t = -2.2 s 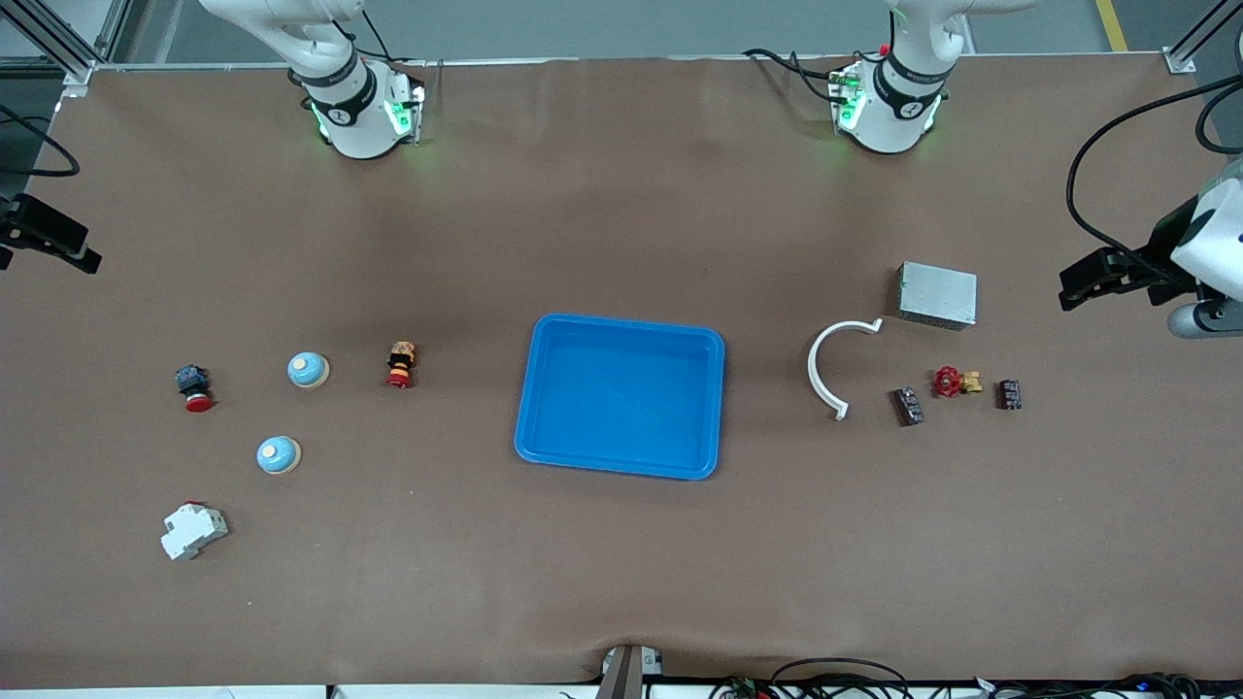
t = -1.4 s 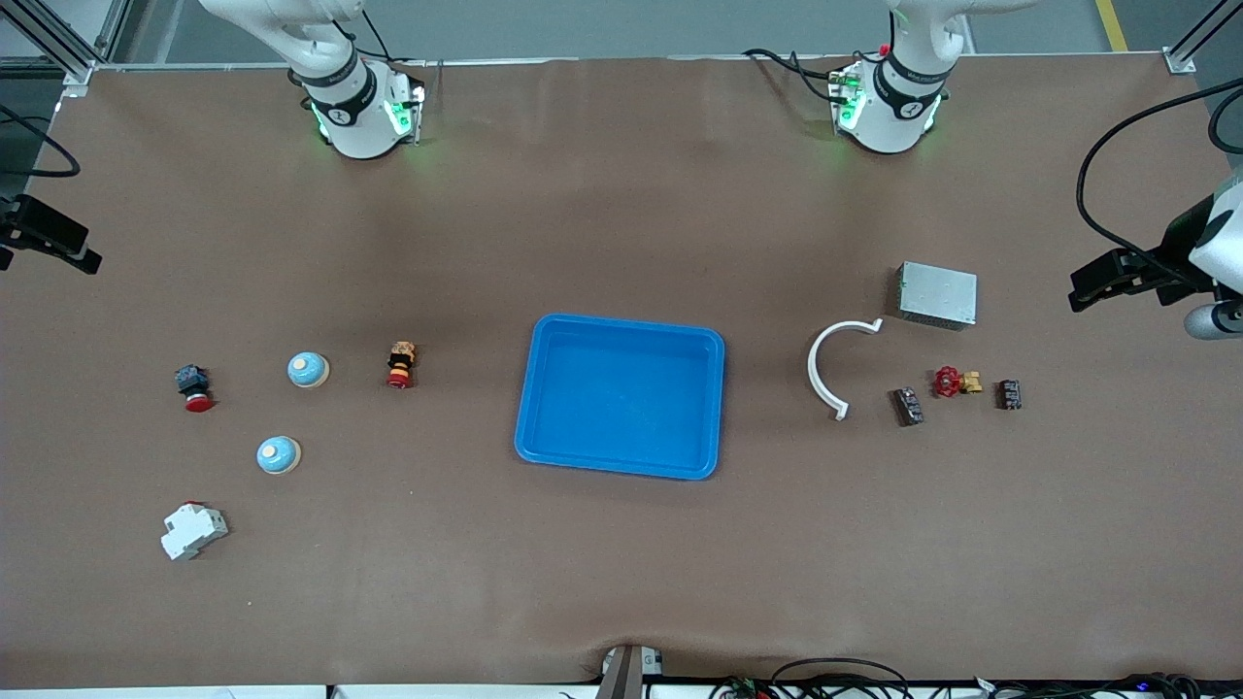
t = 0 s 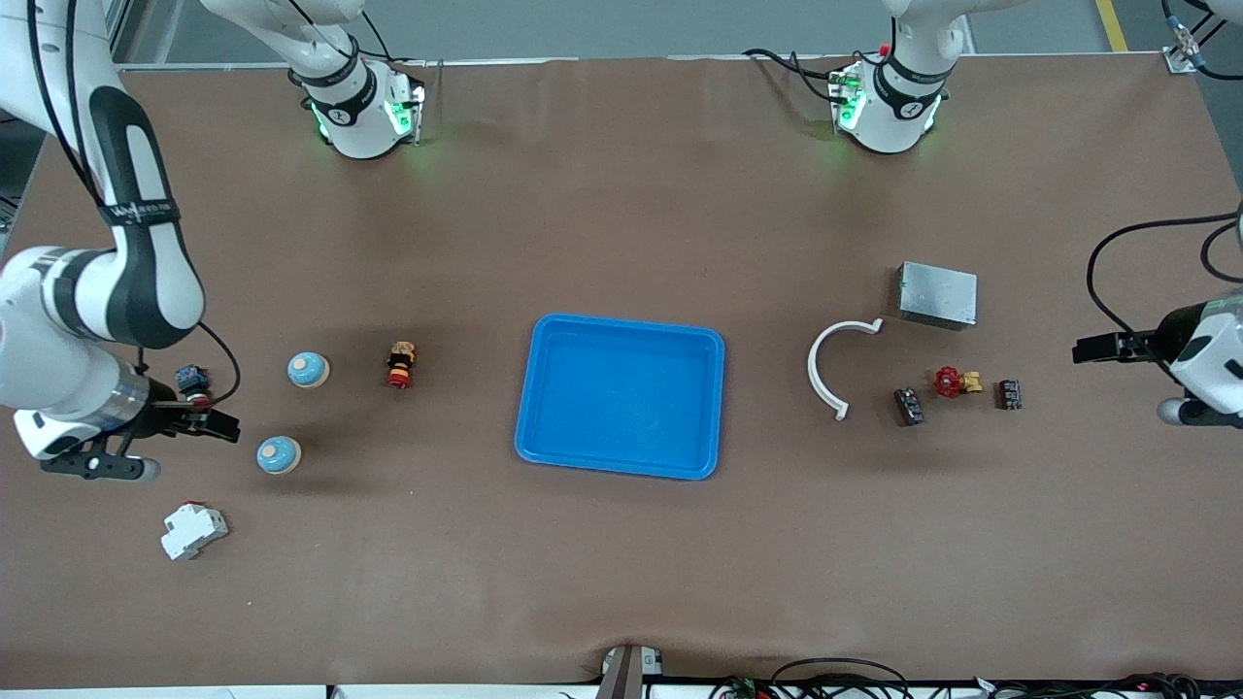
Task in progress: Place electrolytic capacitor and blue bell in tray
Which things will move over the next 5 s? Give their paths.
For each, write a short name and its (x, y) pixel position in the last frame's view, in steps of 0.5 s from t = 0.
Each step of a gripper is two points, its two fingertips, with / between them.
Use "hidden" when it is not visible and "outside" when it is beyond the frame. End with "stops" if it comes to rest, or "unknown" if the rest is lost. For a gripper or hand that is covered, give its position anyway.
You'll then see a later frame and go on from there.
blue bell: (278, 454) (278, 454) (278, 454) (278, 454) (286, 452) (349, 431) (423, 408) (516, 369) (565, 347) (572, 351) (576, 358)
black electrolytic capacitor: (1010, 394) (1010, 394) (1010, 394) (1010, 394) (1010, 394) (1010, 394) (1010, 394) (1010, 394) (1011, 394) (1027, 400) (1049, 408)
robot's left gripper: (1078, 357)/(1145, 355) (1050, 397)/(1114, 397) (1038, 407)/(1095, 405) (1013, 404)/(1066, 403) (994, 400)/(1046, 399) (987, 394)/(1037, 393) (994, 392)/(1044, 389) (991, 389)/(1041, 387) (996, 388)/(1030, 386) (1005, 391)/(1023, 390) (1030, 405)/(1049, 403)
robot's right gripper: (177, 431)/(233, 436) (221, 446)/(274, 450) (235, 457)/(286, 461) (240, 459)/(290, 463) (255, 460)/(288, 462) (299, 445)/(332, 451) (400, 409)/(431, 423) (502, 362)/(531, 380) (541, 339)/(570, 357) (547, 345)/(574, 364) (554, 352)/(581, 371)

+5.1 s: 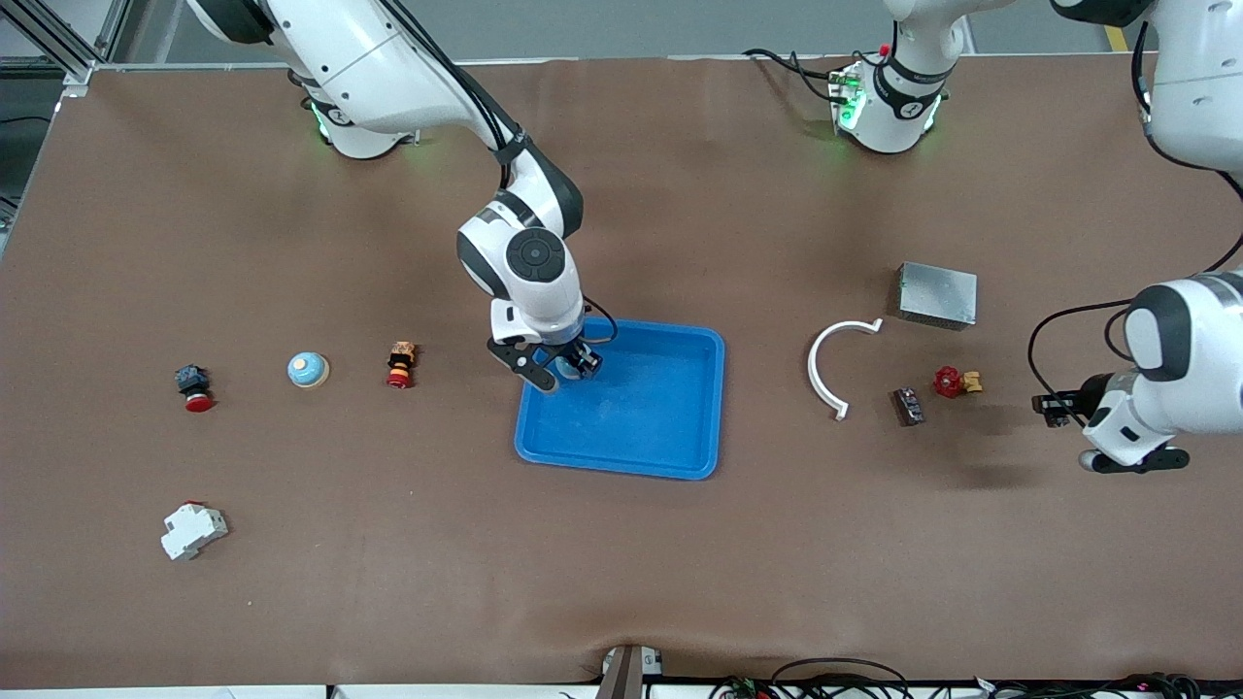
black electrolytic capacitor: (1053, 410) (1028, 389) (990, 368) (871, 351) (771, 362) (688, 373) (662, 380) (663, 378) (665, 375) (667, 374) (678, 373)
robot's left gripper: (1037, 404)/(1057, 402) (1044, 393)/(1065, 390) (971, 363)/(993, 357) (855, 346)/(877, 338) (749, 367)/(768, 357) (685, 376)/(702, 366) (669, 378)/(685, 368) (670, 369)/(685, 359) (672, 363)/(687, 354) (672, 367)/(687, 357) (661, 378)/(700, 354)
robot's right gripper: (555, 354)/(581, 373) (562, 354)/(588, 372) (562, 354)/(588, 373) (557, 355)/(594, 384) (544, 363)/(587, 391) (485, 397)/(531, 422) (422, 423)/(472, 444) (351, 430)/(404, 443) (280, 414)/(334, 419) (268, 392)/(319, 395) (268, 376)/(317, 378)

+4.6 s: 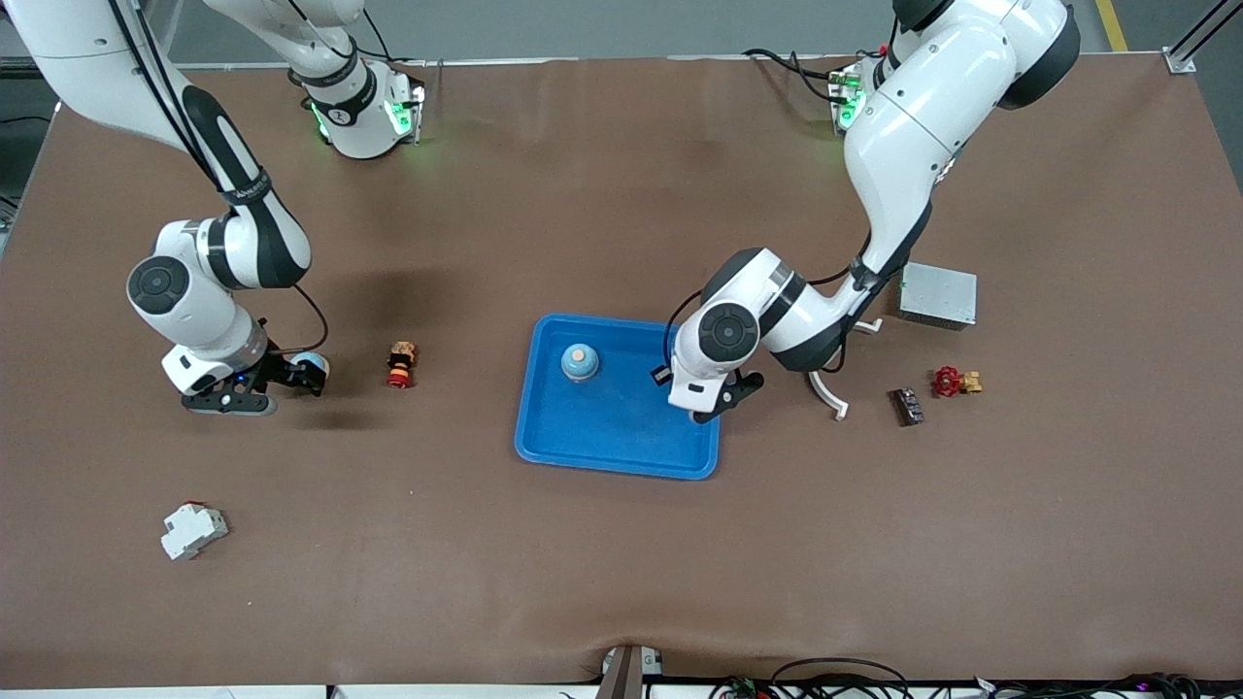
blue bell: (307, 369) (307, 369) (307, 369) (311, 369) (313, 369) (313, 369) (313, 369) (313, 369) (313, 369) (294, 364) (284, 356)
robot's left gripper: (672, 368)/(688, 357) (661, 382)/(702, 355) (720, 378)/(771, 354) (823, 392)/(881, 377) (926, 398)/(984, 388) (898, 407)/(951, 400) (909, 399)/(962, 393) (894, 406)/(942, 395) (886, 412)/(933, 401) (880, 416)/(926, 404) (890, 416)/(916, 409)
robot's right gripper: (264, 390)/(315, 392) (269, 374)/(317, 377) (271, 369)/(320, 372) (289, 372)/(321, 373) (292, 372)/(324, 373) (293, 372)/(325, 373) (293, 372)/(325, 373) (292, 372)/(324, 373) (292, 372)/(324, 373) (274, 370)/(308, 371) (263, 355)/(298, 357)

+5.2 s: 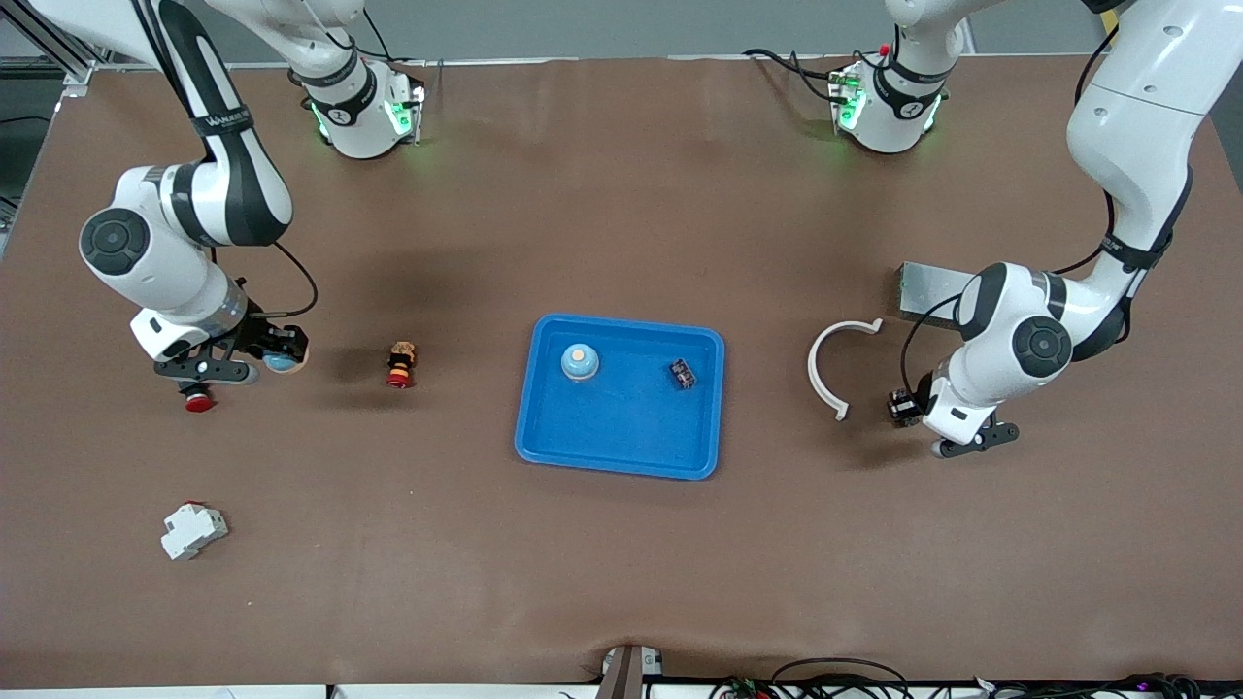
blue bell: (284, 353) (344, 347) (405, 340) (462, 336) (492, 354) (510, 372) (526, 384) (539, 380) (548, 374) stops
black electrolytic capacitor: (905, 408) (887, 400) (870, 393) (841, 389) (735, 411) (665, 419) (668, 435) stops
robot's left gripper: (895, 416)/(912, 411) (902, 424)/(918, 418) (910, 414)/(928, 408) (821, 393)/(840, 384) (724, 413)/(740, 400) (667, 425)/(681, 412) (670, 441)/(683, 428) (668, 438)/(681, 426) (669, 440)/(682, 428) (664, 450)/(689, 427) (667, 467)/(704, 432)
robot's right gripper: (262, 354)/(298, 356) (315, 352)/(348, 356) (382, 342)/(415, 351) (447, 326)/(478, 339) (476, 343)/(507, 358) (492, 361)/(523, 378) (507, 373)/(536, 391) (520, 367)/(549, 385) (529, 361)/(557, 380) stops

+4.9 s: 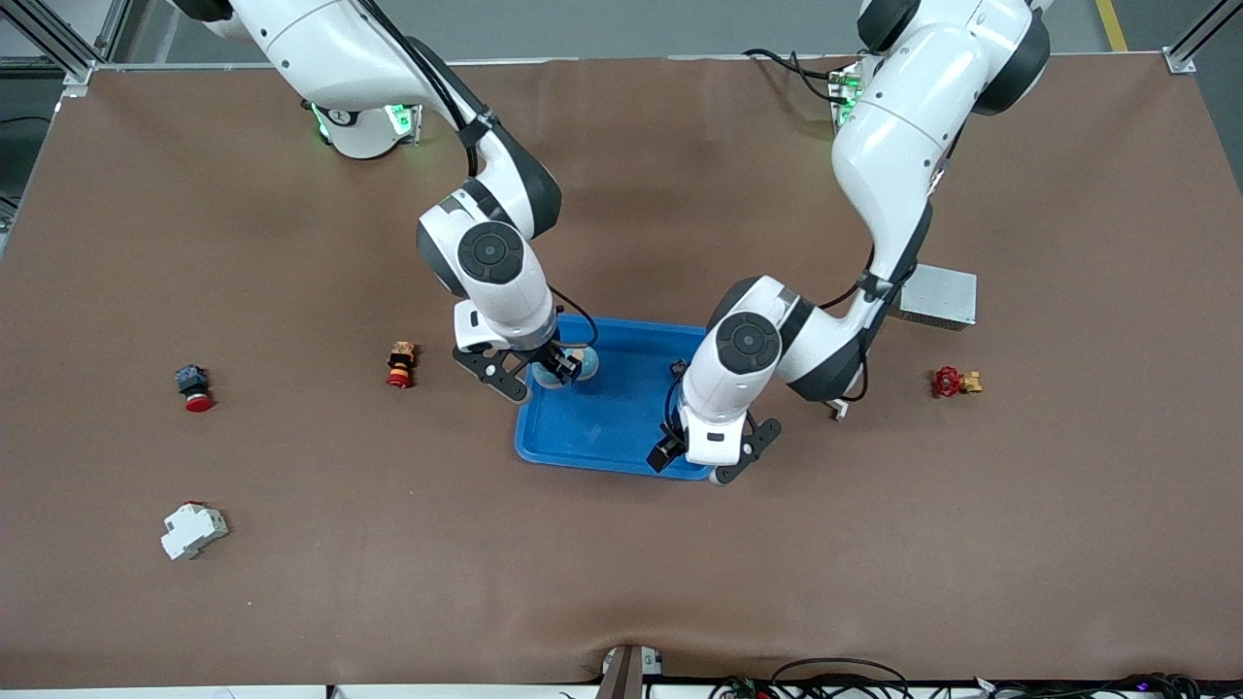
blue bell: (552, 371) (560, 364) (565, 359) (552, 370) (538, 379) (530, 384) (529, 383) (525, 382) (528, 385) (531, 389) (544, 399)
robot's left gripper: (661, 462)/(698, 428) (717, 463)/(755, 424) (810, 435)/(866, 413) (895, 402)/(953, 391) (949, 418)/(1005, 407) (1030, 407)/(1096, 396) (1063, 356)/(1136, 345) (1052, 333)/(1128, 324) (1093, 336)/(1170, 324) (1070, 334)/(1149, 325) (1061, 336)/(1142, 325)
robot's right gripper: (534, 359)/(562, 378) (541, 351)/(569, 370) (548, 345)/(576, 364) (537, 353)/(565, 373) (515, 368)/(543, 388) (511, 370)/(540, 390) (510, 369)/(539, 389) (497, 370)/(526, 389) (491, 373)/(520, 391) (503, 376)/(532, 395) (530, 384)/(557, 404)

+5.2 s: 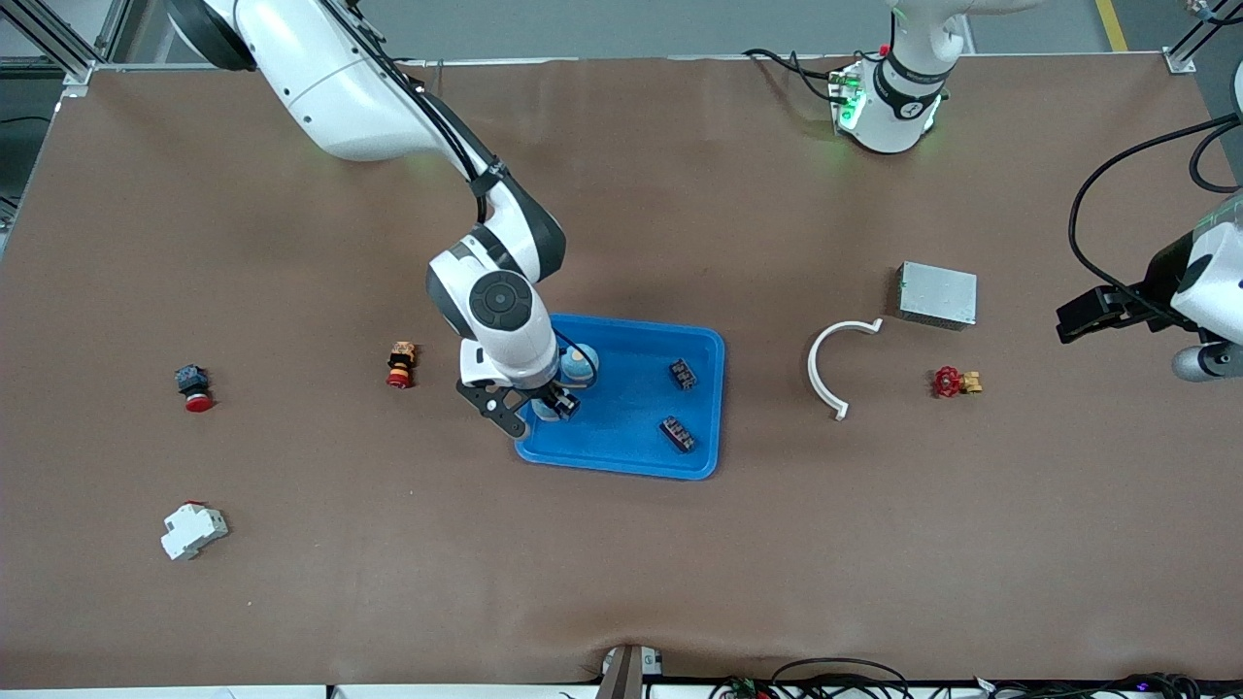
robot's left gripper: (1063, 336)/(1145, 325) (1071, 327)/(1154, 316) (1071, 315)/(1156, 305) (1066, 323)/(1149, 312) (1070, 320)/(1154, 314) (1099, 321)/(1182, 314) (1091, 321)/(1174, 315) (1080, 323)/(1161, 318) (1074, 324)/(1156, 319) (1073, 323)/(1154, 319) (1067, 312)/(1148, 308)
robot's right gripper: (534, 391)/(560, 412) (547, 402)/(572, 423) (548, 404)/(572, 425) (545, 406)/(569, 427) (549, 404)/(573, 426) (552, 404)/(576, 425) (545, 398)/(582, 430) (500, 407)/(545, 435) (361, 434)/(419, 449) (199, 421)/(266, 423) (101, 326)/(177, 332)

